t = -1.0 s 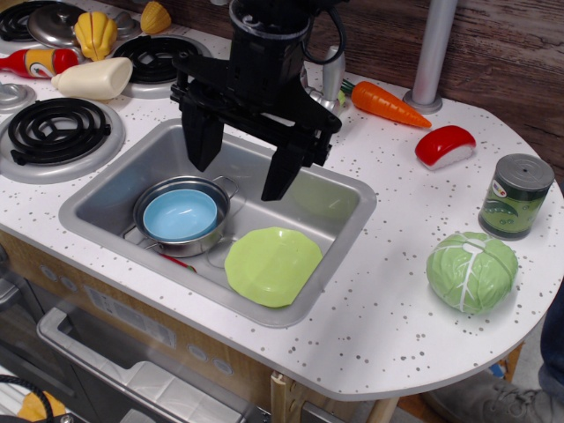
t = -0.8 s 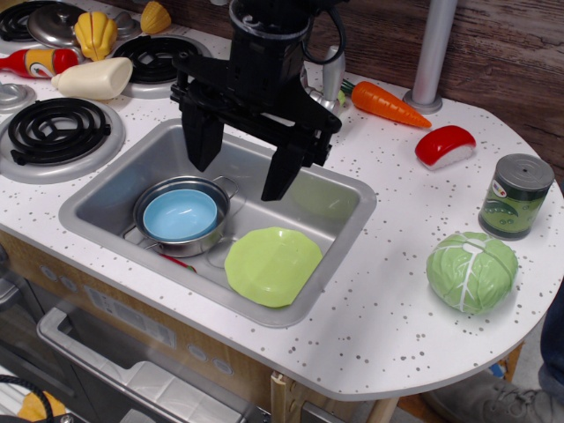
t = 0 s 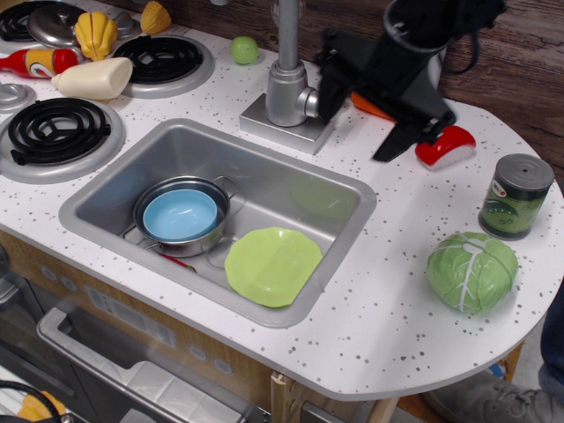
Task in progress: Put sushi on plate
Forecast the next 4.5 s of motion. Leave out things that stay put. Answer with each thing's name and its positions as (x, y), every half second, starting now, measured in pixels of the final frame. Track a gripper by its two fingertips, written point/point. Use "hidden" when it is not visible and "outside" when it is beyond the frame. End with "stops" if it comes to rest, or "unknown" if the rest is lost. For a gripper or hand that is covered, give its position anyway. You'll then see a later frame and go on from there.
red and white sushi: (445, 147) (445, 147) (445, 147) (445, 147) (445, 147) (445, 147) (442, 147) (424, 142) (370, 127) (297, 175)
black robot gripper: (325, 121)/(379, 160) (381, 101)/(430, 136) (432, 100)/(479, 129) (437, 107)/(481, 135) (436, 117)/(476, 145) (430, 127)/(467, 154) (423, 137)/(457, 161) (408, 144)/(438, 163) (352, 130)/(382, 152) (281, 174)/(314, 197)

